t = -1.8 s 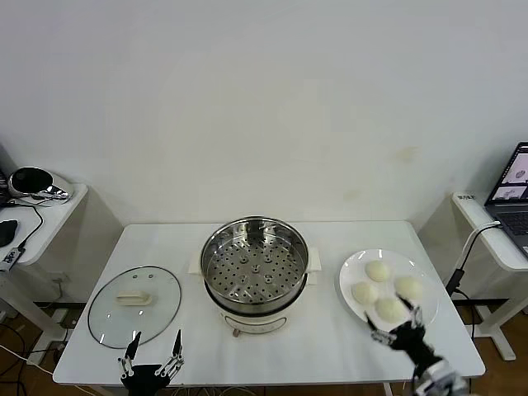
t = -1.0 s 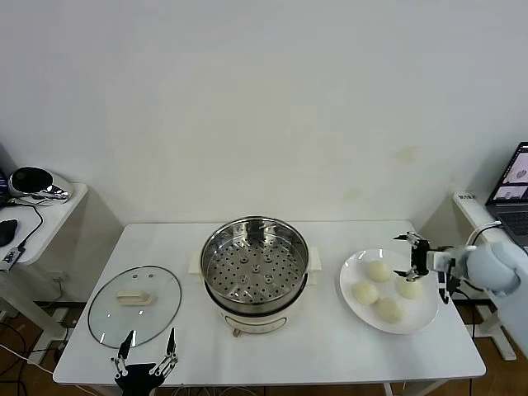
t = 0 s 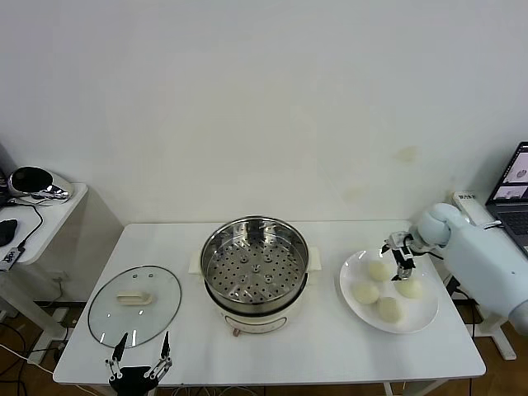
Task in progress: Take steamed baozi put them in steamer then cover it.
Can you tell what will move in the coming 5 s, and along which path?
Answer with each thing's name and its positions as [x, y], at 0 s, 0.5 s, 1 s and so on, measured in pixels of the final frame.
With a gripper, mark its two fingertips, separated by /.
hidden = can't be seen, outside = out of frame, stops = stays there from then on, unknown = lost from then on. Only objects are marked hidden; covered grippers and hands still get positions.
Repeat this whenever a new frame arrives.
white baozi: [378, 271] [379, 271] [380, 268] [380, 265] [361, 222] [298, 202] [266, 226] [253, 241] [253, 245] stops
robot's left gripper: [128, 335]/[168, 334] [128, 335]/[168, 335] [128, 336]/[169, 335] [129, 335]/[169, 335] [127, 331]/[167, 331] [120, 327]/[161, 325] [115, 326]/[157, 324] [114, 325]/[155, 323] [113, 324]/[155, 321] [114, 320]/[157, 318] [117, 315]/[160, 314]
robot's right gripper: [384, 256]/[392, 282] [380, 260]/[387, 284] [379, 263]/[384, 280] [383, 252]/[387, 267] [347, 204]/[353, 222] [280, 201]/[292, 218] [249, 229]/[267, 239] [246, 241]/[265, 247] [245, 235]/[273, 243] [283, 209]/[306, 232] [357, 232]/[371, 262]

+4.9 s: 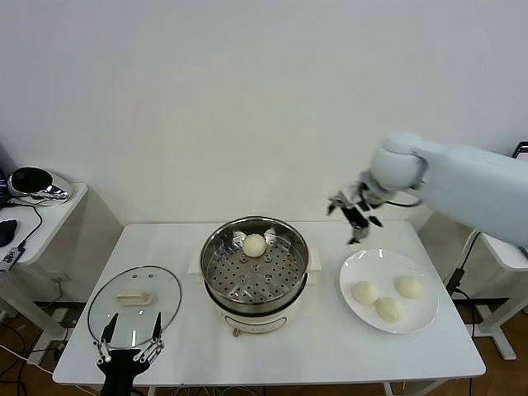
white baozi: [365, 292] [365, 292] [365, 292] [363, 284] [358, 264] [354, 244] [320, 231] [259, 238] [232, 256] [226, 262] [227, 262]
robot's left gripper: [118, 315]/[160, 315] [115, 317]/[157, 316] [113, 320]/[155, 319] [113, 321]/[155, 319] [113, 321]/[155, 320] [115, 318]/[157, 317] [115, 314]/[157, 313] [110, 312]/[152, 310] [110, 309]/[152, 307] [109, 309]/[152, 307] [113, 305]/[155, 304]
robot's right gripper: [347, 224]/[362, 254] [377, 258]/[388, 288] [372, 279]/[382, 307] [365, 281]/[372, 306] [364, 282]/[369, 300] [366, 252]/[370, 270] [311, 213]/[315, 234] [251, 235]/[254, 256] [230, 251]/[232, 270] [230, 247]/[232, 273] [264, 223]/[270, 253]

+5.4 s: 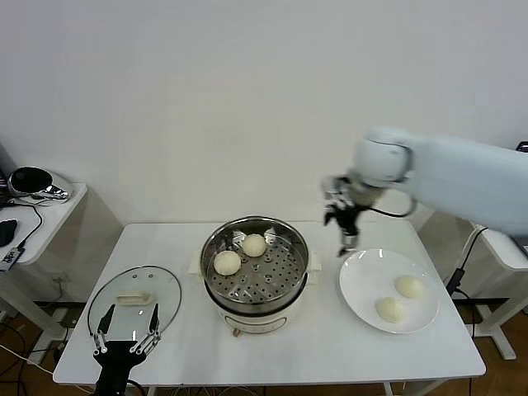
white baozi: [389, 309] [389, 309] [389, 309] [390, 309] [384, 290] [368, 244] [304, 233] [254, 264] [251, 282] stops
robot's left gripper: [114, 306]/[157, 306] [115, 314]/[158, 314] [112, 317]/[155, 316] [111, 317]/[154, 316] [111, 316]/[154, 316] [113, 313]/[155, 313] [109, 312]/[152, 311] [102, 312]/[146, 310] [100, 312]/[145, 310] [98, 312]/[142, 309] [101, 307]/[146, 306]
robot's right gripper: [341, 232]/[353, 262] [390, 272]/[403, 302] [398, 293]/[410, 323] [390, 297]/[399, 325] [391, 294]/[397, 313] [372, 235]/[378, 255] [290, 225]/[304, 244] [246, 262]/[266, 275] [242, 280]/[266, 288] [238, 270]/[270, 279] [298, 223]/[323, 247]

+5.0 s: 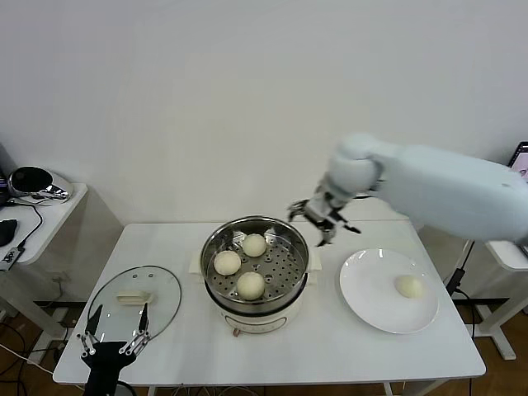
white baozi: [408, 287] [408, 287] [408, 287] [408, 287] [409, 286] [407, 273] [378, 246] [313, 220] [281, 245] [277, 255] [279, 259]
robot's right gripper: [298, 223]/[323, 247] [380, 234]/[393, 263] [410, 260]/[418, 289] [412, 270]/[418, 297] [410, 277]/[414, 298] [411, 276]/[414, 290] [388, 227]/[392, 243] [317, 214]/[321, 232] [278, 239]/[281, 256] [281, 251]/[283, 268] [281, 232]/[283, 262]

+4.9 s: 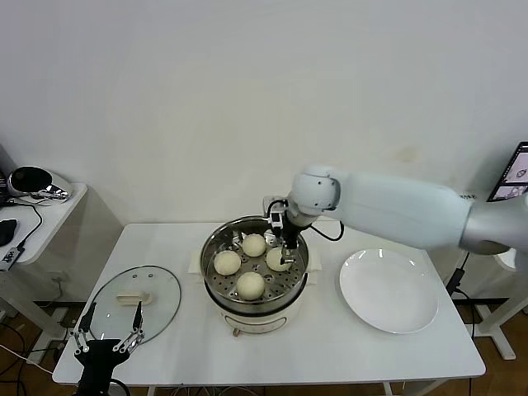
glass lid with cream handle: [134, 307] [134, 307] [134, 307] [134, 307] [134, 307] [134, 307] [134, 307] [132, 305] [120, 300] [105, 279] [149, 258]
robot's left gripper: [95, 305]/[140, 304] [96, 304]/[140, 303] [93, 306]/[138, 305] [93, 307]/[126, 323] [114, 295]/[126, 315] [125, 279]/[131, 299] [130, 271]/[135, 291] [132, 277]/[134, 286] [126, 277]/[127, 279] [92, 253]/[94, 254] [139, 227]/[140, 229]
robot's right gripper: [281, 237]/[284, 265] [276, 215]/[270, 248] [296, 188]/[272, 215] [412, 229]/[376, 236] [473, 271]/[432, 267] [495, 286]/[452, 280] [501, 291]/[456, 284] [500, 293]/[456, 287] [498, 292]/[454, 286] [489, 291]/[446, 287] [476, 290]/[433, 286]

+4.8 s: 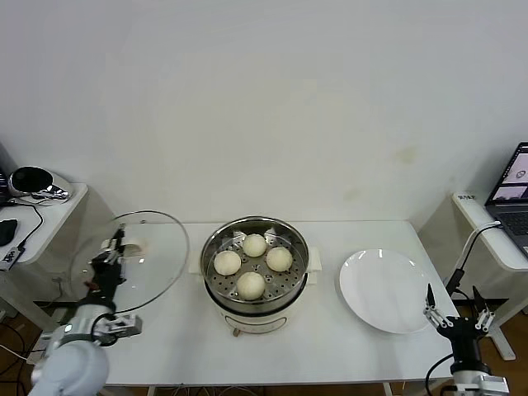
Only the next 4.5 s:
glass lid with cream handle: [130, 262] [179, 254] [224, 252] [248, 255] [254, 259] stops
robot's left gripper: [112, 232]/[114, 234] [168, 222]/[169, 224] [220, 221]/[220, 223] [250, 223]/[251, 225] [254, 229]/[254, 231] [256, 229]/[257, 231] [257, 230]/[258, 239] [225, 237]/[240, 260] [154, 291]/[194, 302] [125, 328]/[164, 329]
robot's right gripper: [480, 291]/[437, 286] [468, 289]/[426, 286] [459, 291]/[417, 288] [456, 293]/[415, 291] [452, 293]/[412, 292] [450, 294]/[410, 293] [448, 294]/[408, 294] [441, 294]/[402, 295] [409, 301]/[374, 306] [390, 316]/[356, 324]

